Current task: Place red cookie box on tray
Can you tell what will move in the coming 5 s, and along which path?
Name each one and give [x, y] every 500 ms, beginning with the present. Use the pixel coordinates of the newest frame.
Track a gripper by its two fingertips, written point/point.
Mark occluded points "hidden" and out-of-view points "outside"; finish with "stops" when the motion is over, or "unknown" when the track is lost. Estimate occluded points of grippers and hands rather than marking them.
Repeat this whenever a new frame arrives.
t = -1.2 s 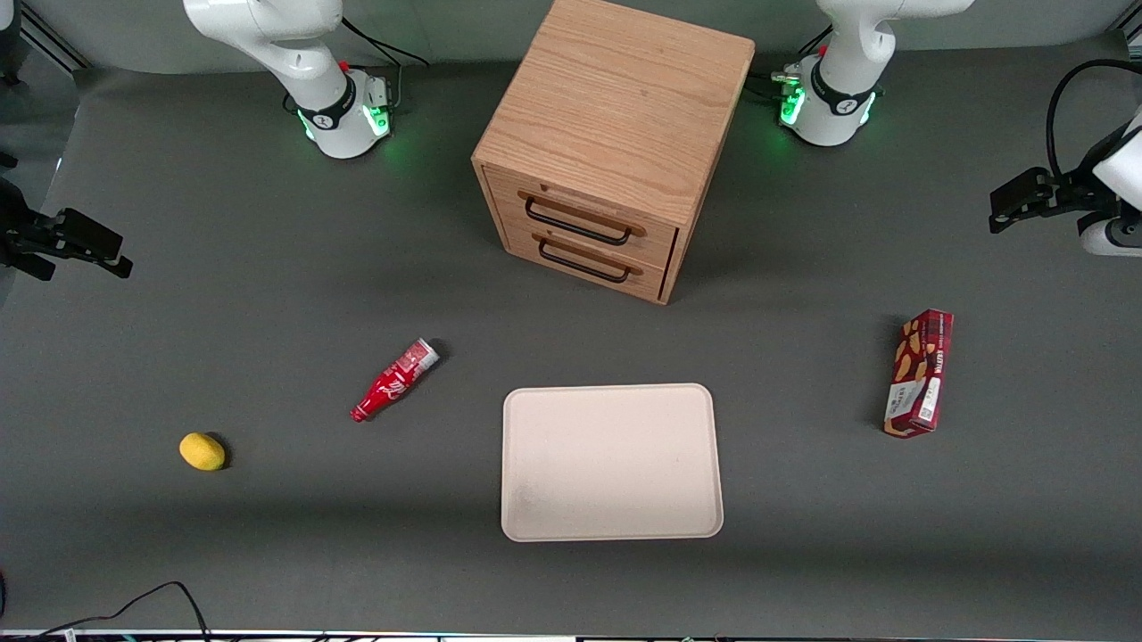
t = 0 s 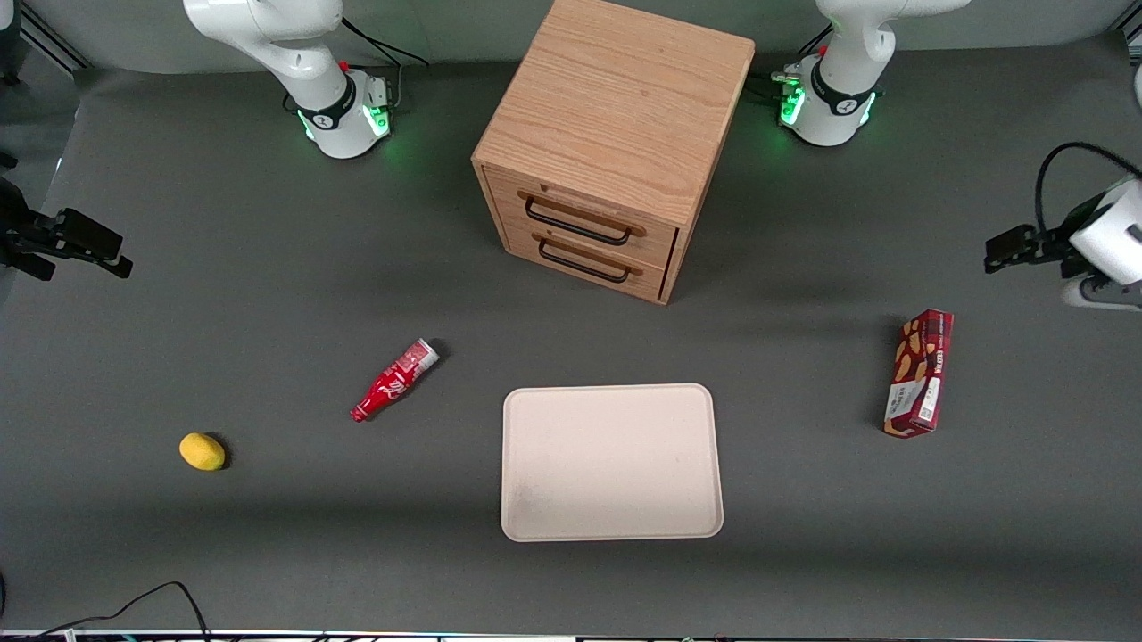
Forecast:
red cookie box: [917, 373] [917, 373] [917, 373] [917, 373] [917, 373] [917, 373] [921, 375] [964, 359] [1016, 323] [960, 309] [792, 371]
gripper: [987, 268]/[1058, 273] [946, 325]/[1008, 338] [927, 359]/[983, 374] [913, 365]/[964, 379] [910, 368]/[962, 381] [916, 375]/[942, 381] [925, 378]/[929, 379] [951, 376]/[955, 377] [1045, 321]/[1050, 322] [973, 302]/[978, 303] [774, 389]/[779, 388]

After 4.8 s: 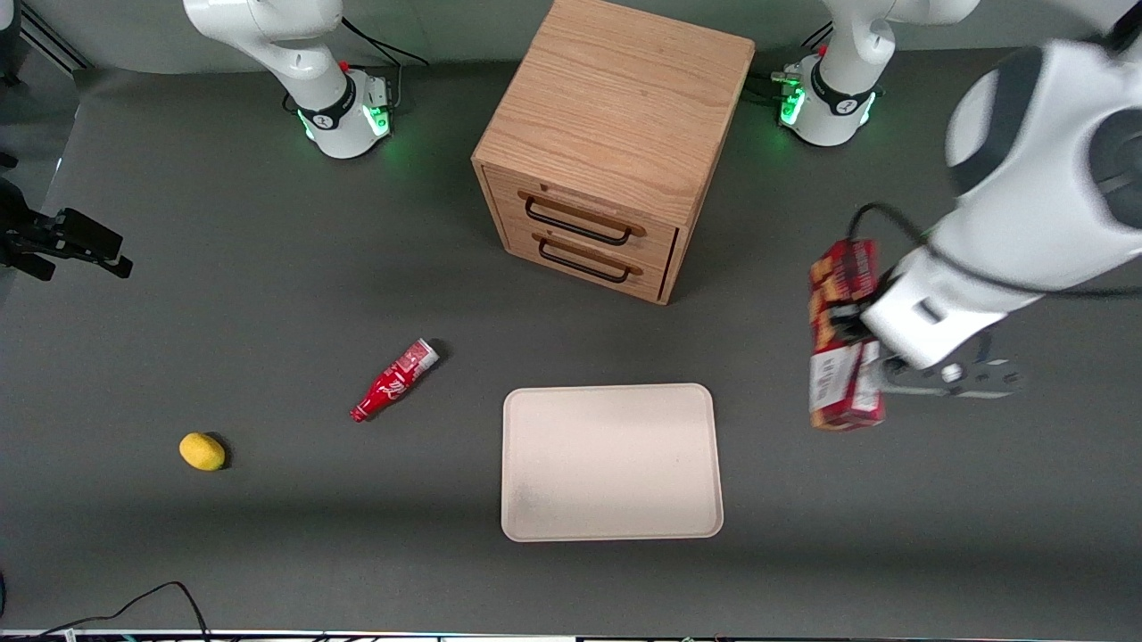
red cookie box: [846, 333] [715, 423] [689, 446] [689, 456] stops
gripper: [841, 344]/[846, 344] [717, 428]/[721, 428] [688, 452]/[692, 451] [691, 461]/[695, 461] [689, 468]/[693, 468] [673, 469]/[709, 468] [677, 458]/[731, 456] [786, 418]/[854, 420] [971, 338]/[1046, 340] [1033, 258]/[1116, 259] [1028, 255]/[1111, 256]

